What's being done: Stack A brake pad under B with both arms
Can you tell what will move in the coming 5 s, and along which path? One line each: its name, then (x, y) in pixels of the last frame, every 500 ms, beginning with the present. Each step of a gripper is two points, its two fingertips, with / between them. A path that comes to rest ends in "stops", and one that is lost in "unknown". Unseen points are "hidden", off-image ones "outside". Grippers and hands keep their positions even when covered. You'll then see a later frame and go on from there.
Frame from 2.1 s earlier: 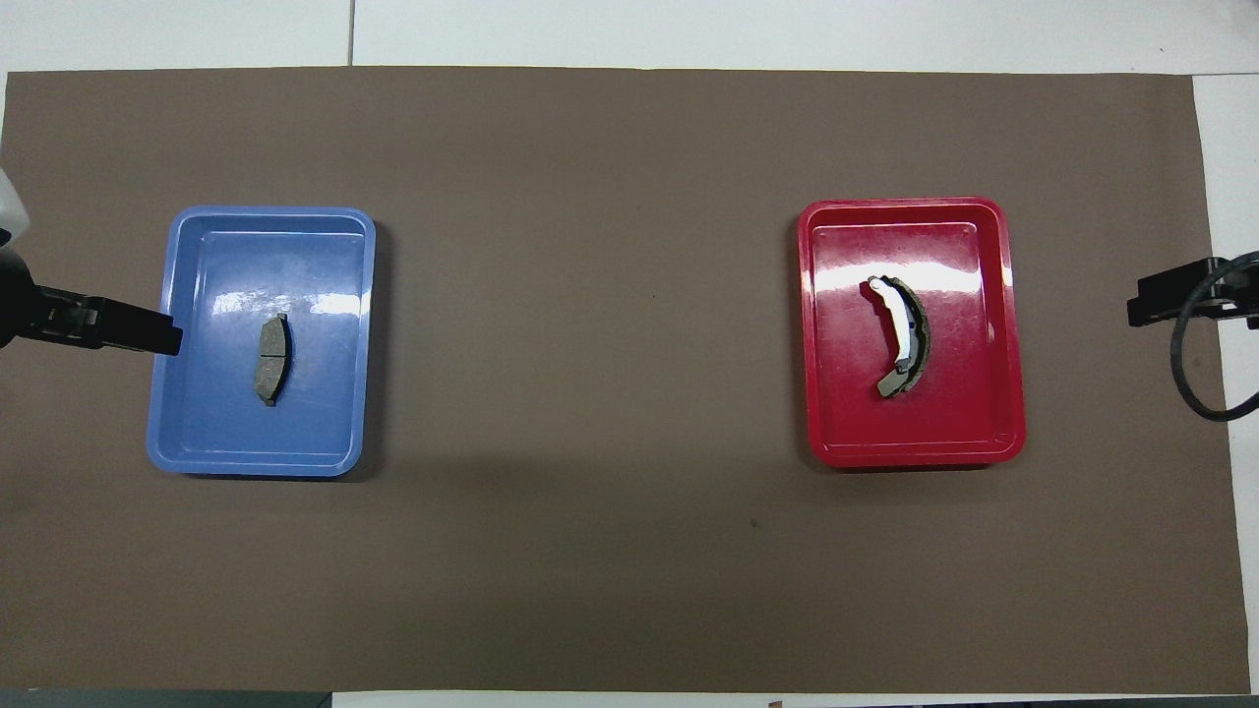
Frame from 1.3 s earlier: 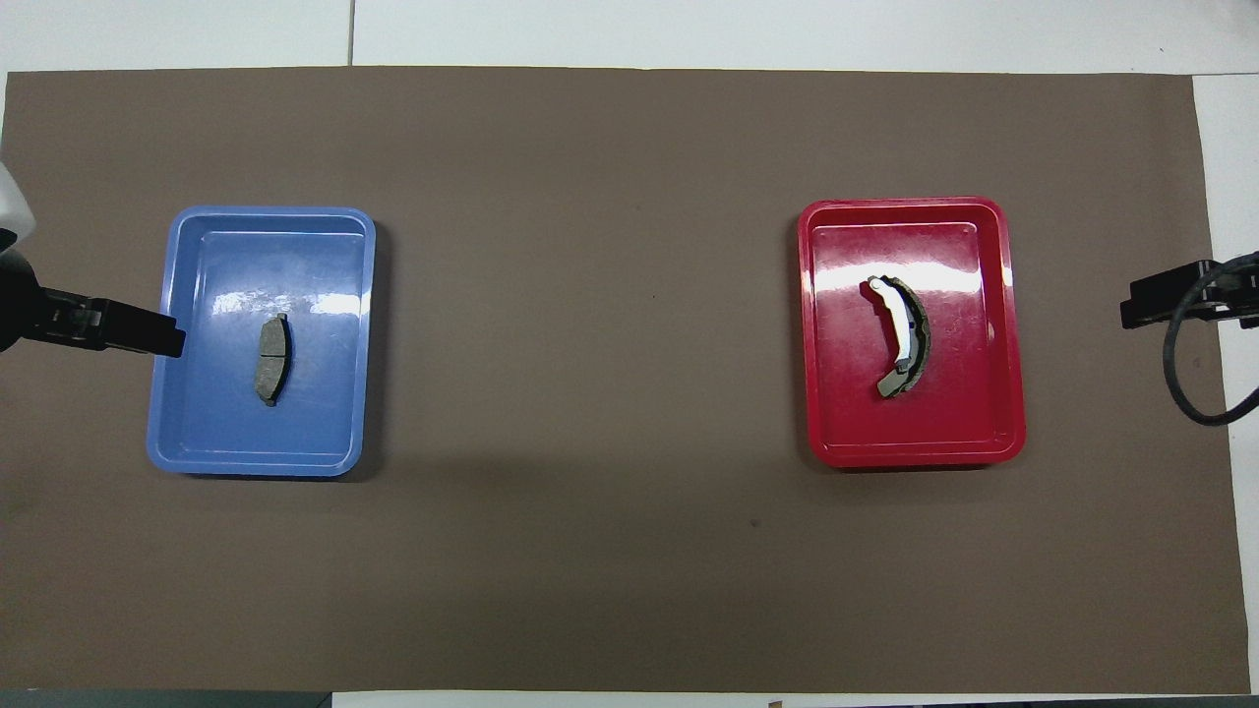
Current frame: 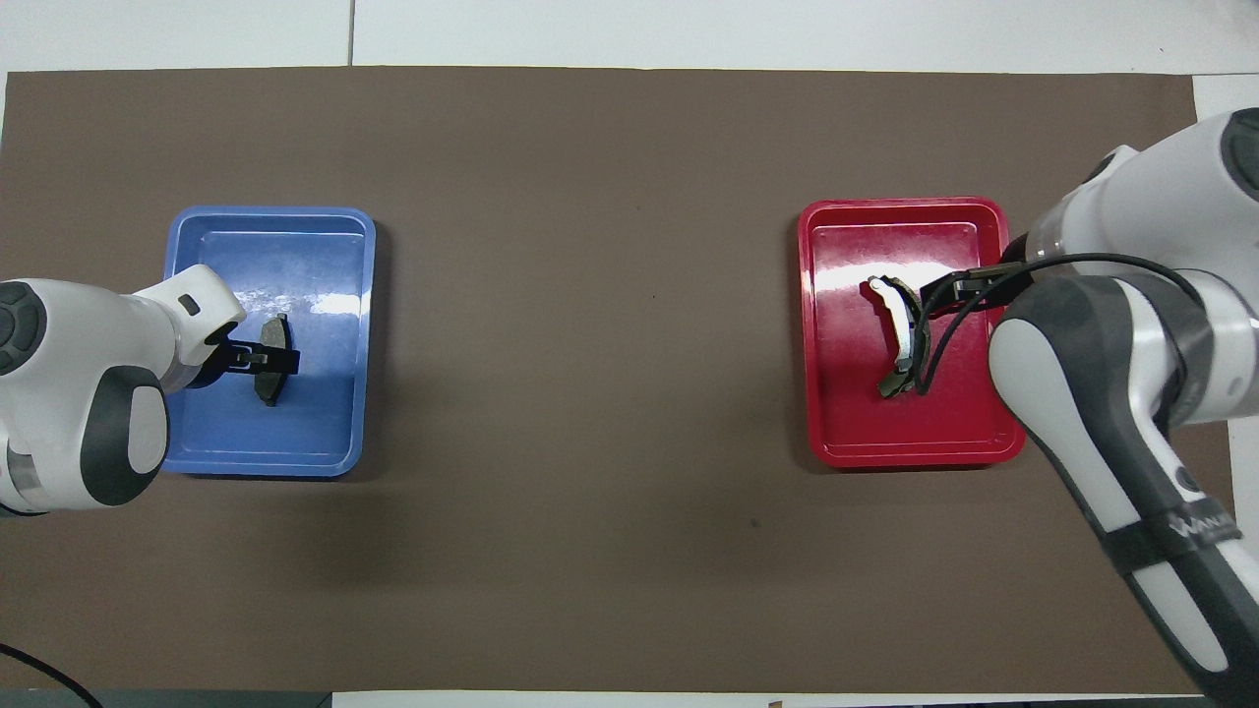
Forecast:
small grey brake pad: (271, 360) (271, 360) (271, 360) (266, 355) (268, 325) (411, 317) hidden hidden hidden hidden hidden
long curved brake shoe: (899, 336) (899, 336) (899, 336) (899, 336) (899, 336) (901, 327) (932, 300) (972, 277) stops
robot's left gripper: (285, 359)/(215, 354) (293, 362)/(227, 358) (293, 363)/(245, 360) (281, 361)/(252, 359) (258, 322)/(226, 320) (427, 308)/(392, 311) (594, 359)/(561, 363) (653, 363)/(624, 366) (676, 377)/(646, 380) stops
robot's right gripper: (1016, 301)/(934, 309) (959, 323)/(889, 328) (937, 336)/(879, 340) (929, 339)/(887, 342) (925, 343)/(889, 346) (924, 335)/(895, 337) (952, 302)/(921, 303) (999, 288)/(966, 289) stops

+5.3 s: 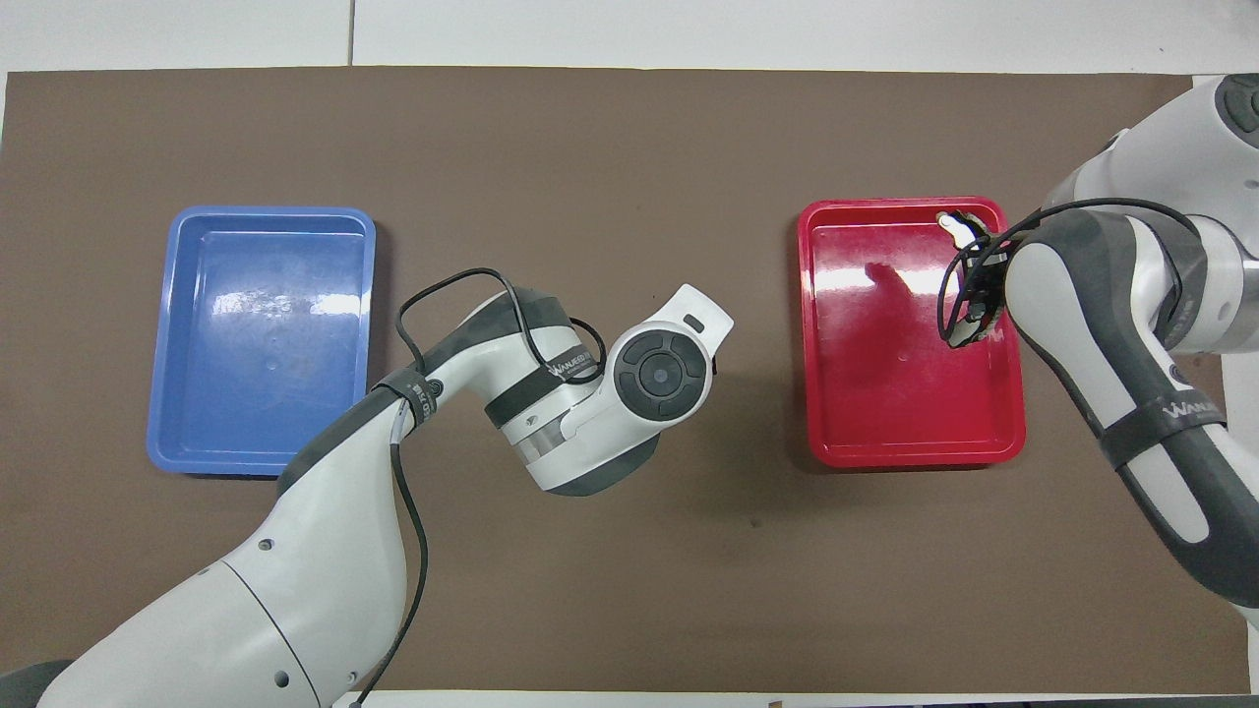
long curved brake shoe: (970, 277) (949, 283) (792, 310) (705, 335) (669, 359) (659, 369) stops
robot's left gripper: (673, 360)/(623, 366) (628, 331)/(554, 334) (420, 320)/(321, 316) (134, 350)/(14, 349) (164, 351)/(46, 347) (163, 351)/(47, 348) (148, 335)/(31, 334) stops
robot's right gripper: (998, 290)/(965, 291) (974, 292)/(942, 295) (817, 314)/(783, 316) (710, 354)/(679, 357) (687, 370)/(657, 373) (687, 373)/(657, 376) (688, 379)/(658, 382) (690, 383)/(660, 386) (689, 383)/(659, 386) (705, 364)/(635, 369) (824, 318)/(743, 314)

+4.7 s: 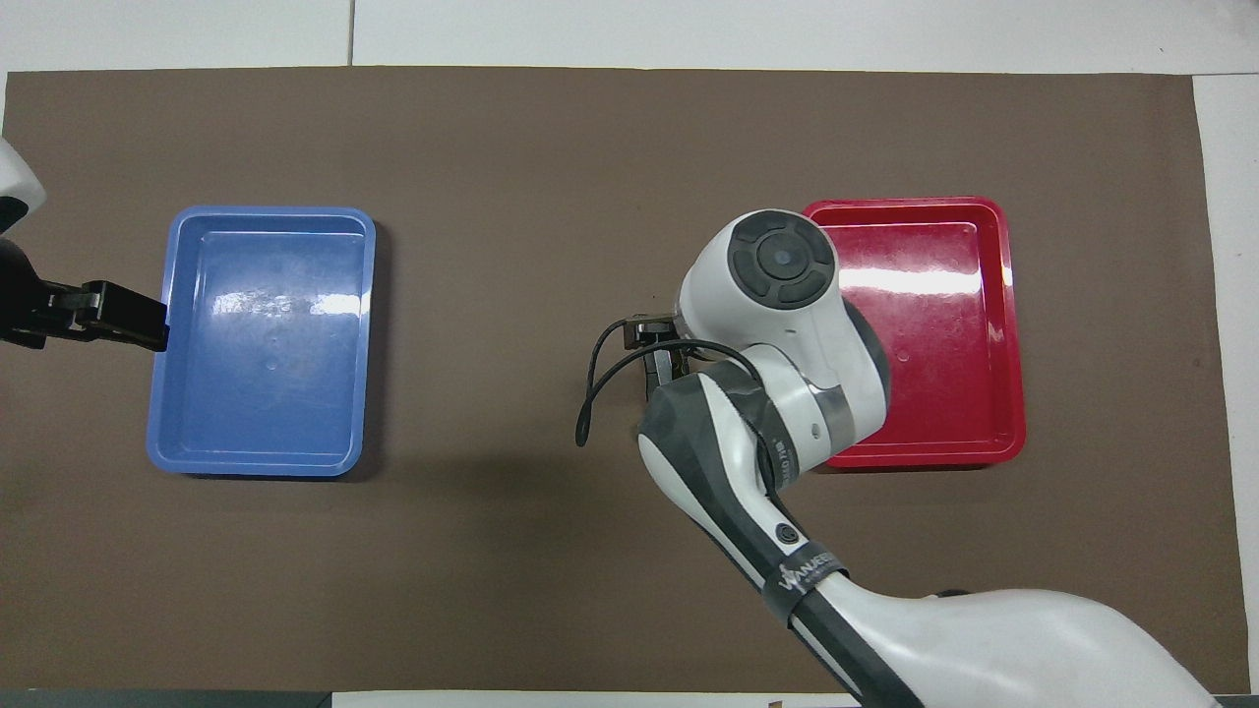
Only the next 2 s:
robot's right gripper: (723, 342)/(649, 344) (891, 317)/(805, 313) (1074, 352)/(975, 349) (1163, 332)/(1056, 328) (1195, 332)/(1086, 325)

